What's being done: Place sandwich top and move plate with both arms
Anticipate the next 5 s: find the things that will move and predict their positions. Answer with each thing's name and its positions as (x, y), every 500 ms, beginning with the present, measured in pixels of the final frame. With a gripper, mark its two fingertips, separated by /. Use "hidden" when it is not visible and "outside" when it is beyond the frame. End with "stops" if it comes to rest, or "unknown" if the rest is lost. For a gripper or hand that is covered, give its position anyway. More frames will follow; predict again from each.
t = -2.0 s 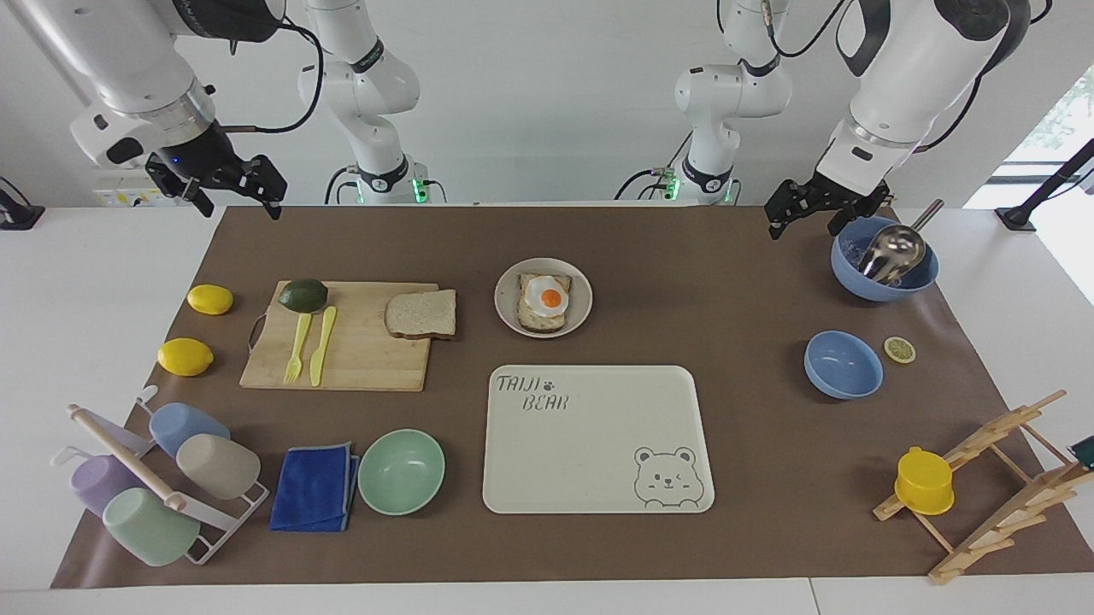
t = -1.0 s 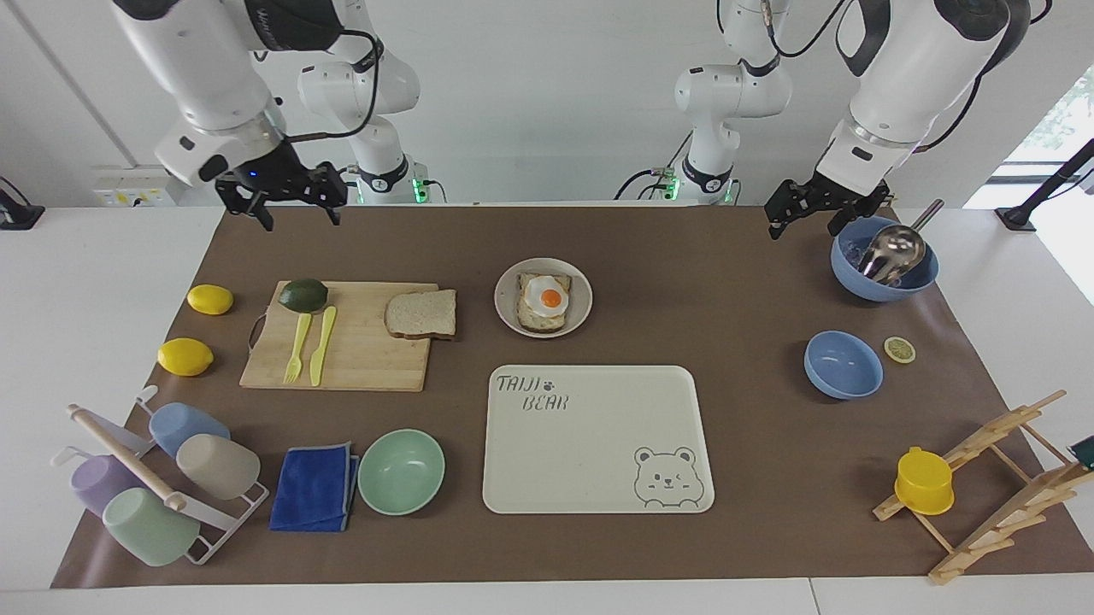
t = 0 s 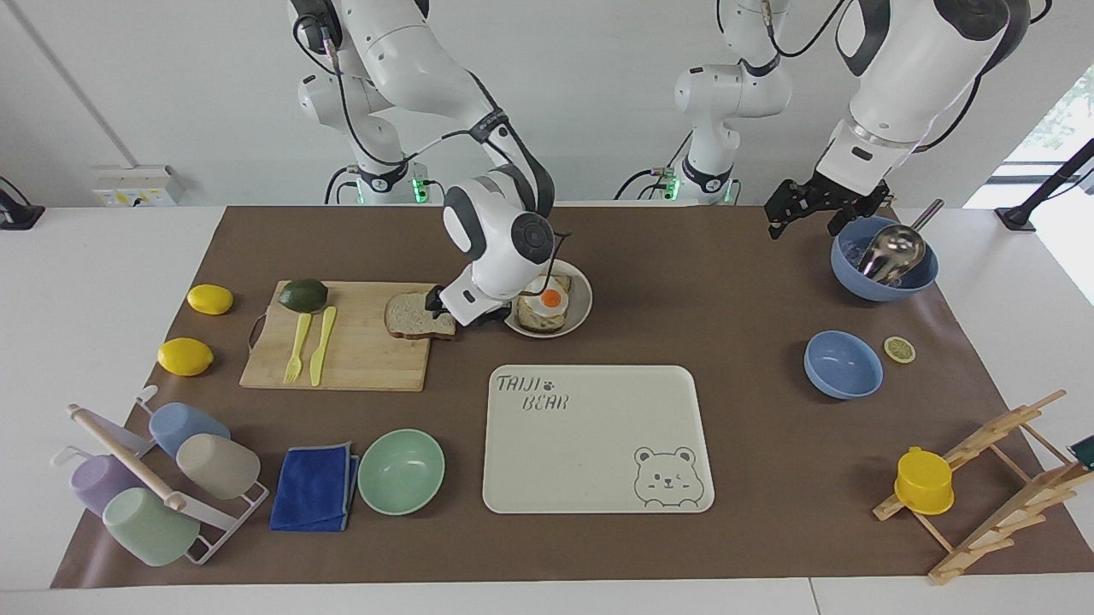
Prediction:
plain bread slice: (421, 314) (421, 314) (421, 314) (418, 314) (459, 309) (516, 303) (533, 299) stops
robot's left gripper: (778, 234)/(832, 230) (778, 234)/(832, 230) (778, 234)/(832, 230) (778, 234)/(832, 230) (778, 234)/(832, 230) (778, 234)/(832, 230) (778, 234)/(832, 230) (778, 234)/(832, 230) (777, 234)/(831, 230) (753, 240)/(805, 236) (641, 266)/(687, 266)
robot's right gripper: (435, 314)/(477, 321) (431, 316)/(466, 321) (429, 308)/(461, 314) (438, 301)/(448, 303) (469, 291)/(473, 291) (539, 280)/(542, 280) (553, 285)/(556, 285) (559, 276)/(564, 276) (522, 279)/(563, 284) (380, 234)/(437, 244) (260, 208)/(320, 215)

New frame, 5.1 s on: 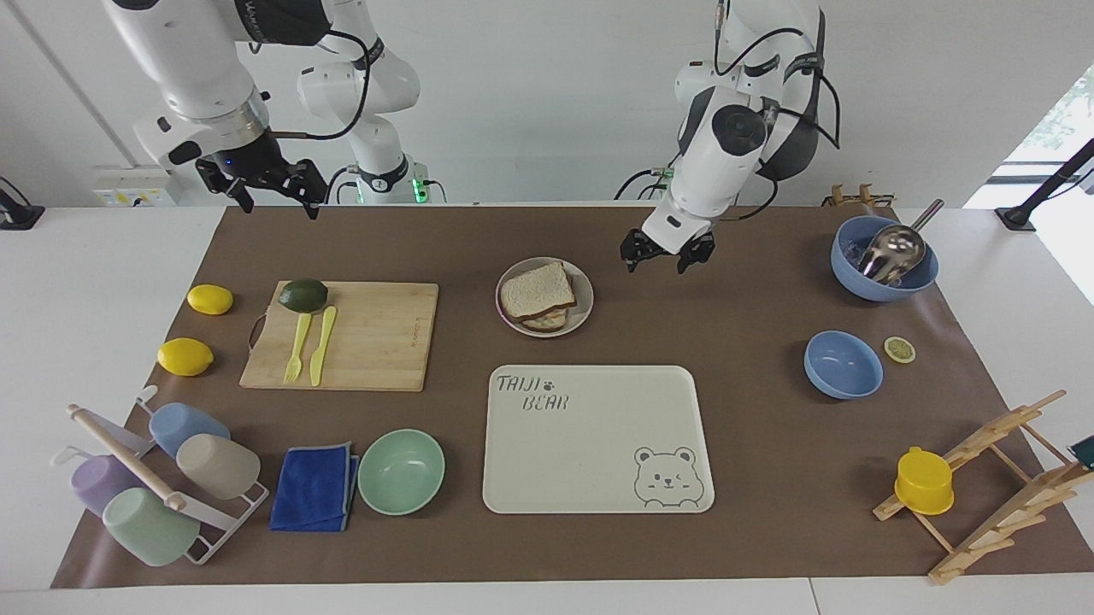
plain bread slice: (537, 294) (537, 294) (537, 294) (537, 294) (538, 294) (539, 295) (546, 303) (562, 345) (579, 405) (583, 425) (583, 425)
round beige plate: (544, 297) (544, 297) (544, 297) (544, 297) (545, 297) (547, 299) (556, 306) (572, 345) (589, 402) (591, 423) (591, 425)
bread slice with fried egg: (544, 302) (544, 302) (544, 302) (544, 302) (545, 302) (547, 304) (556, 311) (572, 351) (589, 409) (591, 430) (591, 432)
robot's left gripper: (631, 270)/(676, 270) (584, 290)/(625, 290) (576, 292)/(612, 292) (581, 294)/(603, 293) (584, 297)/(595, 296) (586, 295)/(589, 295) (597, 297)/(598, 297) (623, 317)/(625, 317) (638, 386)/(640, 386) (642, 407)/(644, 407) (642, 409)/(644, 409)
robot's right gripper: (251, 208)/(312, 215) (224, 217)/(286, 219) (224, 215)/(287, 218) (205, 219)/(266, 220) (210, 220)/(273, 220) stops

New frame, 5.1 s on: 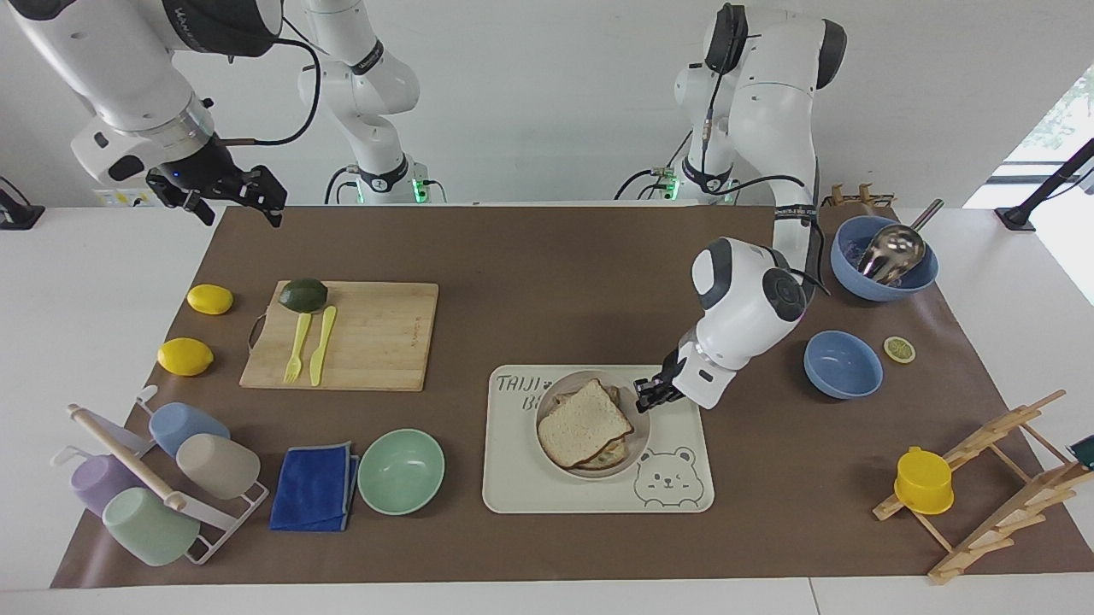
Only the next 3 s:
robot's left gripper: (642, 409)/(644, 409) (640, 411)/(648, 410) (666, 405)/(707, 401) (731, 338)/(782, 335) (765, 250)/(820, 245) (776, 201)/(830, 195) (781, 205)/(836, 200)

